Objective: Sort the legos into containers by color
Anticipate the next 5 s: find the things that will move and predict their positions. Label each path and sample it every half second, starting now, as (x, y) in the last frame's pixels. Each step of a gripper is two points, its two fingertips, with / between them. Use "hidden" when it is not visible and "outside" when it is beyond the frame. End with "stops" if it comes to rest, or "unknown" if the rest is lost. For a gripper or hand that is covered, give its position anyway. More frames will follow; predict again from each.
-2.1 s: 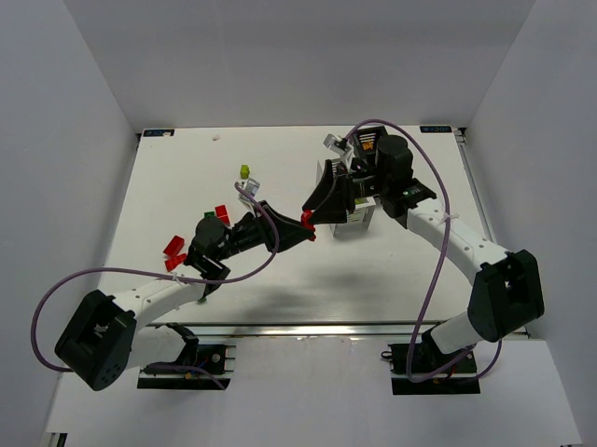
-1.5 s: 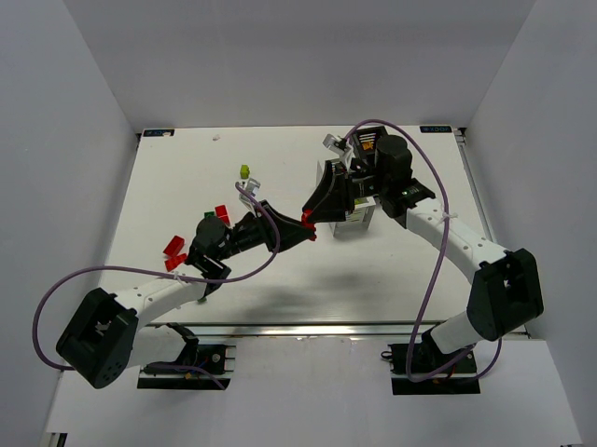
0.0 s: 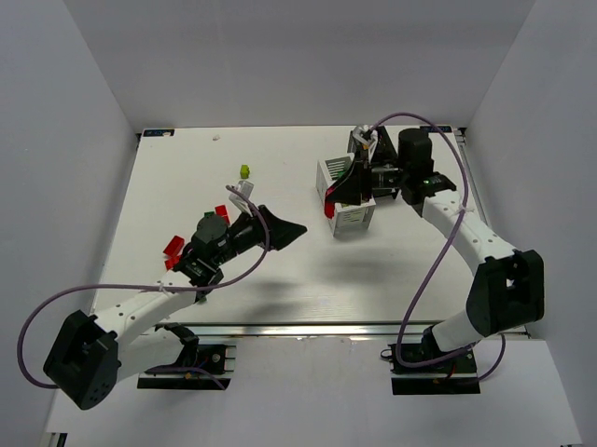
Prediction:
flat red lego brick: (329, 203) (369, 173) (380, 163) (378, 160) (379, 177) (380, 182) (380, 182) (380, 182) (380, 182) hidden hidden
rounded red lego brick: (222, 215) hidden (222, 215) (222, 215) hidden (222, 215) (222, 215) (222, 215) (227, 215) (252, 205) (300, 225)
robot's left gripper: (296, 225)/(306, 227) (262, 234)/(282, 228) (243, 237)/(266, 227) (237, 236)/(261, 225) (239, 208)/(267, 198) (218, 201)/(243, 190) (213, 209)/(236, 201) (212, 214)/(231, 208) (219, 223)/(232, 219) (229, 221)/(239, 217) (297, 235)/(303, 236)
robot's right gripper: (324, 198)/(326, 192) (362, 162)/(369, 157) (377, 153)/(386, 149) (377, 145)/(387, 141) (375, 149)/(392, 142) (369, 151)/(378, 140) (367, 172)/(370, 167) (367, 173)/(371, 167) (372, 173)/(376, 167) (371, 183)/(375, 176) (329, 224)/(332, 213)

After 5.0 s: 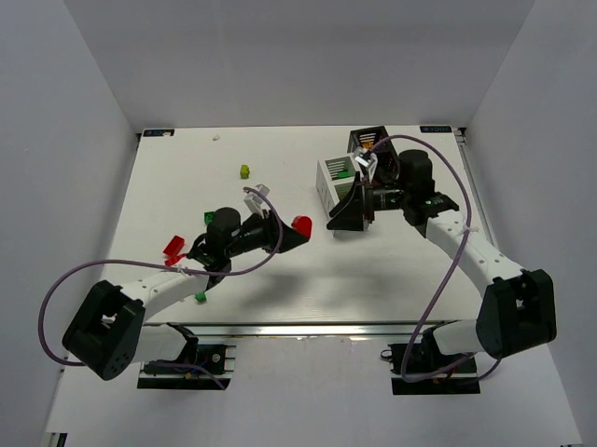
rounded red lego brick: (301, 226) (315, 222) (316, 222) (318, 219) (338, 193) (356, 173) (371, 160) (382, 152) (379, 166) (378, 171) (378, 171)
robot's left gripper: (301, 236)/(307, 237) (319, 232)/(322, 235) (320, 232)/(323, 235) (318, 231)/(323, 235) (298, 227)/(310, 231) (231, 237)/(256, 228) (217, 250)/(244, 238) (200, 244)/(224, 227) (191, 244)/(212, 224) (181, 253)/(200, 231) (173, 248)/(183, 223)
robot's right gripper: (327, 224)/(329, 214) (319, 219)/(321, 211) (317, 219)/(317, 215) (317, 219)/(317, 215) (331, 196)/(333, 191) (369, 163)/(376, 159) (382, 149)/(391, 145) (383, 147)/(391, 143) (378, 149)/(394, 142) (368, 168)/(381, 145) (364, 194)/(372, 169)

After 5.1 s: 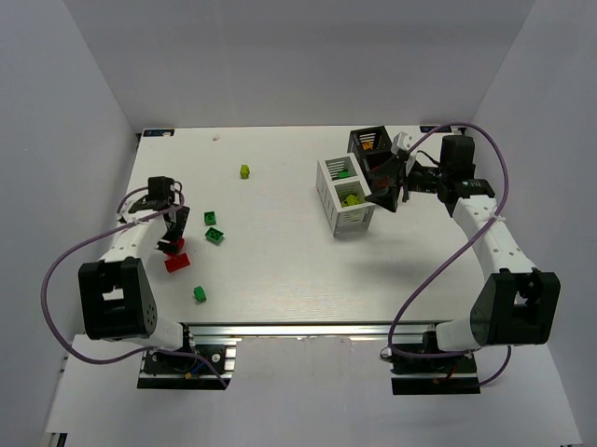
red lego brick: (173, 247) (173, 247) (172, 245) (175, 240) (179, 233) (230, 228) (262, 235) (278, 239) (287, 236) stops
robot's left gripper: (175, 247)/(183, 222) (180, 249)/(182, 224) (173, 253)/(172, 232) (170, 247)/(171, 236) (176, 239)/(179, 228) (220, 227)/(224, 219) (266, 229)/(271, 230) (282, 237)/(289, 242) (287, 229)/(294, 234) stops
robot's right gripper: (364, 196)/(371, 172) (365, 197)/(373, 173) (366, 197)/(374, 174) (366, 198)/(374, 175) (366, 197)/(376, 174) (326, 224)/(328, 207) (304, 209)/(315, 197) (287, 218)/(298, 208) (282, 226)/(292, 217) (282, 227)/(288, 223) (283, 225)/(286, 222)

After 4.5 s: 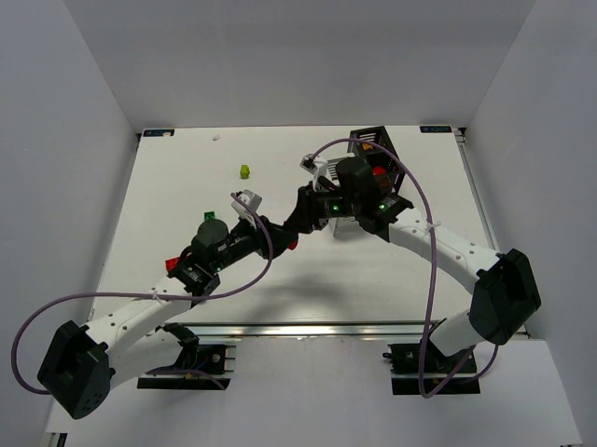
red lego brick: (291, 237) (290, 234) (293, 230) (297, 225) (343, 181) (380, 159) (384, 164) (382, 171) (381, 171) hidden (381, 171)
robot's left gripper: (290, 230)/(298, 235) (289, 227)/(297, 231) (285, 222)/(298, 230) (285, 220)/(298, 228) (253, 218)/(277, 219) (236, 238)/(261, 230) (225, 238)/(249, 226) (210, 235)/(232, 217) (196, 267)/(215, 246) (171, 277)/(183, 252) (168, 273)/(176, 251)
robot's right gripper: (282, 227)/(287, 223) (283, 225)/(286, 222) (285, 223)/(287, 221) (292, 215)/(294, 214) (341, 167)/(344, 166) (383, 147)/(387, 146) (387, 144)/(391, 143) (374, 146)/(398, 138) (366, 161)/(371, 151) (363, 190)/(369, 171) (362, 193)/(368, 174)

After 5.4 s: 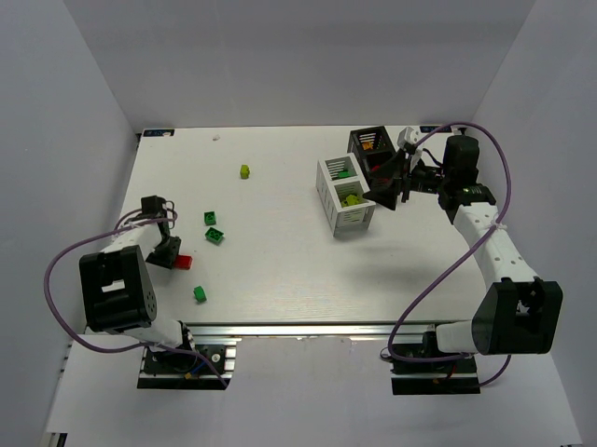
red lego brick: (180, 262) (211, 243) (270, 213) (329, 183) (371, 158) (384, 156) (384, 149) (382, 155) (379, 164) stops
robot's left gripper: (170, 266)/(174, 256) (183, 238)/(187, 228) (264, 197)/(271, 192) (331, 171)/(340, 170) (373, 143)/(381, 144) (378, 141)/(387, 142) (375, 135)/(385, 136) (373, 137)/(389, 139) (347, 142)/(351, 141) (222, 157)/(244, 147) (226, 161)/(247, 158)
robot's right gripper: (362, 193)/(368, 174) (364, 188)/(368, 177) (377, 174)/(377, 174) (389, 169)/(389, 169) (401, 158)/(401, 158) (404, 155)/(404, 155) (406, 154)/(406, 154) (406, 154)/(406, 154) (394, 165)/(407, 153) (389, 175)/(401, 162) (388, 179)/(400, 165)

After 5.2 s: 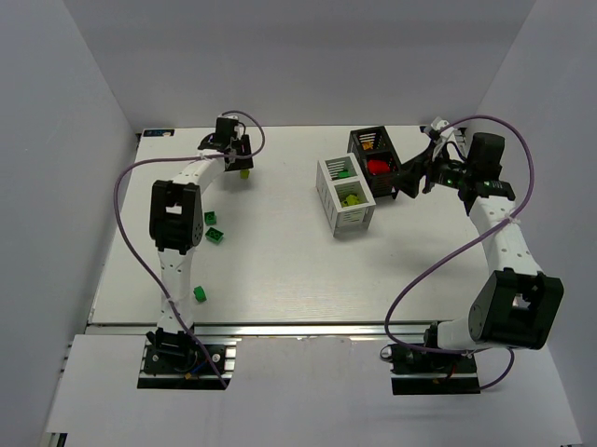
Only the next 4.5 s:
lime green lego brick: (244, 171) (244, 171) (244, 171) (282, 186) (338, 196) (350, 195) (350, 197) hidden (351, 198) (351, 198)
robot's left gripper: (228, 168)/(248, 165) (239, 168)/(252, 166) (242, 169)/(249, 168) (281, 181)/(287, 180) (342, 193)/(347, 193) (349, 181)/(356, 181) (338, 180)/(347, 179) (211, 206)/(234, 190) (165, 233)/(189, 209) (160, 243)/(183, 218)
robot's right gripper: (388, 179)/(399, 166) (388, 179)/(399, 167) (388, 179)/(399, 166) (393, 174)/(393, 174) (394, 174)/(394, 174) (394, 177)/(394, 176) (385, 186)/(392, 176) (301, 227)/(306, 209) (224, 241)/(238, 221) (214, 248)/(228, 228)

